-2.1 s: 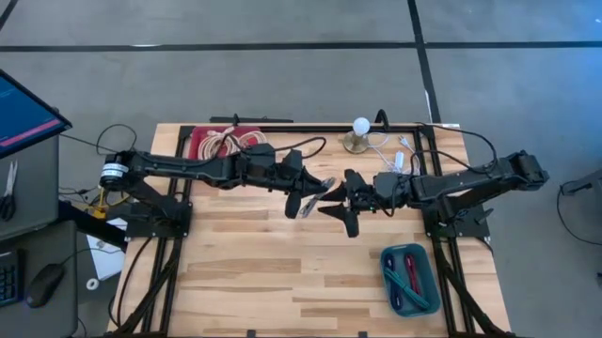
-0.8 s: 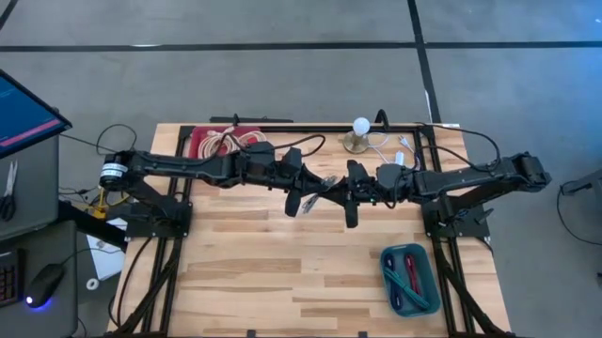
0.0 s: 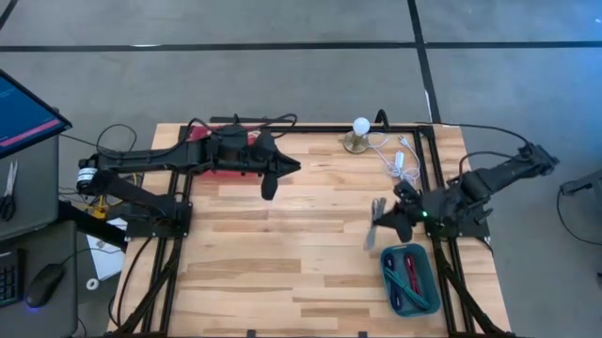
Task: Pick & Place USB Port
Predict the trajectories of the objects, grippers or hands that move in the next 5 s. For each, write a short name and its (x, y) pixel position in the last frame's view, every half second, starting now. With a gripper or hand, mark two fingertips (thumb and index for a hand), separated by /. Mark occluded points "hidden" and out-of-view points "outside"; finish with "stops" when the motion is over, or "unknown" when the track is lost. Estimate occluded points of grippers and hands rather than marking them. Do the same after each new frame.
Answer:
grey bundled USB cable: (374, 223) (403, 247) (410, 266) (412, 278) stops
robot's left gripper: (298, 165)/(298, 167) (297, 160)/(297, 163) (297, 161)/(297, 163) (297, 161)/(297, 163) (297, 161)/(297, 163) (294, 159)/(294, 161) (260, 156)/(260, 158) (220, 156)/(220, 158) (216, 167)/(216, 170) (218, 171)/(218, 173) (232, 174)/(232, 177)
robot's right gripper: (373, 221)/(373, 221) (404, 244)/(404, 244) (410, 262)/(410, 262) (412, 274)/(412, 274) (411, 280)/(414, 278) (403, 282)/(406, 279) (373, 236)/(374, 233) (384, 193)/(385, 189) (392, 190)/(392, 186) (406, 186)/(406, 182) (404, 168)/(404, 167)

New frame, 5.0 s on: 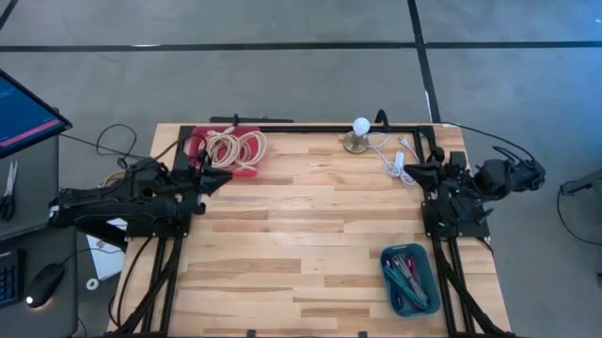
robot's left gripper: (232, 174)/(232, 177) (231, 169)/(231, 172) (214, 171)/(215, 174) (219, 175)/(220, 178) (231, 181)/(232, 183) (235, 183)/(235, 185) stops
robot's right gripper: (404, 168)/(404, 167) (406, 171)/(406, 171) (411, 168)/(411, 168) (411, 167)/(411, 167) (403, 171)/(403, 171) (396, 174)/(396, 174) (387, 182)/(387, 182) (382, 194)/(382, 194) (383, 219)/(383, 219) (385, 239)/(385, 239) (384, 239)/(384, 239)

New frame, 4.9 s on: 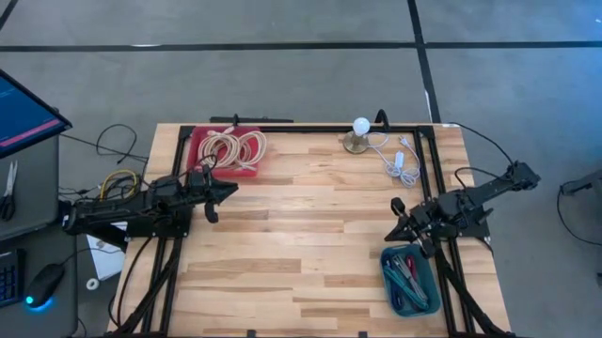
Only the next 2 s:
human hand: outside outside (32, 334)/(23, 314) (59, 296)/(48, 279) (57, 291)/(50, 276)

